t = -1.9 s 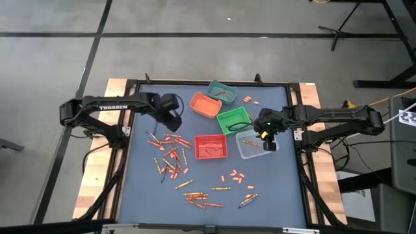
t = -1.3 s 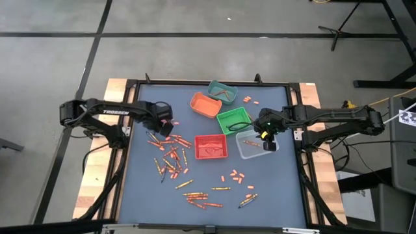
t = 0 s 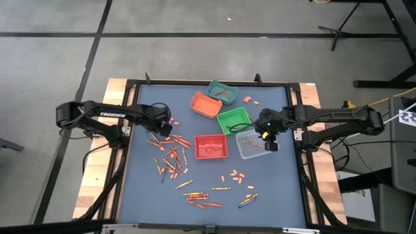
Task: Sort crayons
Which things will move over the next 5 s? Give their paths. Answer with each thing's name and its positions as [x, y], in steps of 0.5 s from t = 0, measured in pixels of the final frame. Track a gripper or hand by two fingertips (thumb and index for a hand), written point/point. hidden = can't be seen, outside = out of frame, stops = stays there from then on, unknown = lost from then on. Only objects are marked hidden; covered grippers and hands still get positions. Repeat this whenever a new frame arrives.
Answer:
blue crayon: hidden hidden [205, 103] [223, 110] [233, 116] stops
robot's left gripper: [158, 128]/[159, 128] [183, 114]/[184, 114] [206, 105]/[206, 106] [228, 110]/[229, 110] [233, 117]/[234, 118] stops
robot's right gripper: [258, 137]/[258, 132] [261, 128]/[262, 123] [262, 123]/[263, 118] [260, 107]/[263, 103] [262, 103]/[264, 99] [255, 105]/[257, 101] [254, 112]/[256, 108] [250, 115]/[252, 111] [248, 116]/[250, 112] stops

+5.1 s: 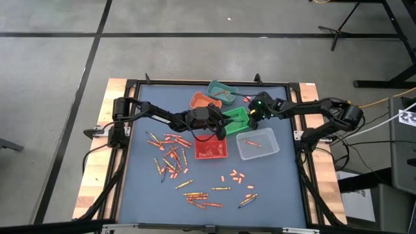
orange crayon: hidden hidden [247, 101] [240, 95] [229, 87] [228, 90] [227, 99] stops
robot's right gripper: [250, 115]/[250, 115] [256, 110]/[256, 109] [253, 105]/[253, 104] [241, 94]/[241, 93] [228, 86]/[229, 86] [229, 86]/[230, 85] [231, 88]/[233, 84] [252, 98]/[255, 95] [258, 112]/[260, 109] [253, 114]/[255, 111] [246, 117]/[248, 114]

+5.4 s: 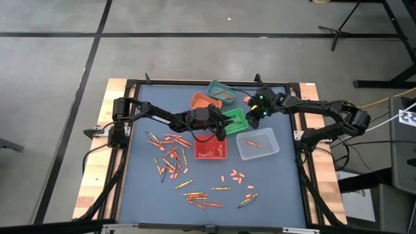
robot's left gripper: [232, 118]/[233, 121] [232, 118]/[233, 121] [232, 118]/[233, 121] [232, 118]/[233, 121] [232, 118]/[233, 121] [232, 118]/[233, 121] [232, 118]/[233, 121] [232, 118]/[233, 121] [232, 119]/[233, 122] [235, 131]/[236, 134] [235, 155]/[235, 159]
robot's right gripper: [245, 118]/[246, 115] [244, 120]/[246, 117] [246, 114]/[247, 111] [241, 117]/[243, 115] [242, 117]/[244, 115] [243, 116]/[243, 116] [249, 114]/[250, 113] [260, 111]/[261, 111] [257, 128]/[257, 128] [261, 144]/[261, 143] [259, 149]/[259, 148]

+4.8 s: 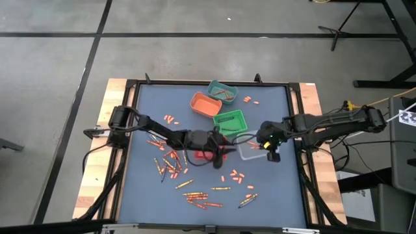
orange crayon: [196, 205] [196, 205] [196, 205] [196, 205] [196, 204] [196, 202] [196, 201] [199, 200] [206, 191] [214, 158] [222, 127]
orange crayon: [198, 196] [198, 196] [198, 196] [198, 196] [198, 195] [197, 191] [197, 186] stops
yellow crayon: [193, 194] hidden hidden [193, 194] [193, 193] [193, 189] [192, 185] [192, 185] hidden hidden [192, 185]
robot's left gripper: [236, 146]/[236, 150] [230, 171]/[229, 175] [213, 198]/[212, 202] [203, 208]/[201, 212] [197, 204]/[196, 207] [197, 199]/[196, 203] [197, 199]/[196, 202] [198, 200]/[198, 201] [207, 193]/[207, 193] [220, 155]/[220, 156] [225, 126]/[225, 127]

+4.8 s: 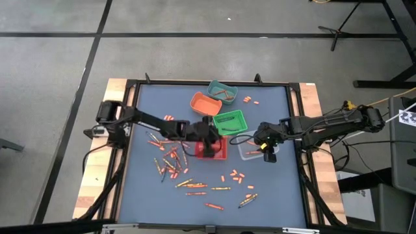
orange crayon: [219, 138] [224, 111] [220, 86] [219, 86] [218, 86] [218, 86] [218, 86] [218, 86] [218, 92] stops
hand on the left: outside outside [191, 231]/[191, 226] [190, 224]/[191, 216] [190, 223]/[190, 216] [189, 223]/[190, 215] [189, 222]/[190, 215] [188, 222]/[189, 215] [188, 223]/[189, 216] outside outside
robot's left gripper: [223, 137]/[223, 137] [225, 108]/[225, 108] [221, 85]/[221, 86] [219, 86]/[219, 87] [218, 86]/[218, 87] [218, 87]/[218, 87] [218, 87]/[218, 87] [218, 86]/[218, 87] [217, 86]/[218, 88] [223, 92]/[223, 95] [232, 132]/[232, 135]

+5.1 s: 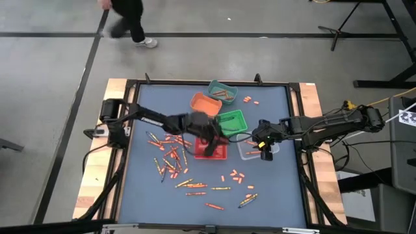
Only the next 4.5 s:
orange crayon: [196, 194] [196, 194] [196, 194] [196, 194] [196, 194] [197, 194] [204, 193] [224, 171] [240, 144] [248, 141]
robot's left gripper: [231, 142]/[230, 145] [213, 180]/[212, 183] [200, 195]/[199, 198] [194, 192]/[193, 195] [193, 192]/[192, 195] [193, 192]/[193, 193] [197, 192]/[197, 192] [220, 174]/[220, 174] [242, 138]/[242, 138] [246, 141]/[246, 141]
robot's right gripper: [253, 148]/[253, 142] [253, 148]/[253, 142] [253, 148]/[253, 142] [253, 148]/[253, 142] [253, 148]/[253, 142] [256, 150]/[255, 144] [261, 148]/[260, 142] [261, 148]/[260, 142] [261, 148]/[259, 142] [262, 151]/[260, 145]

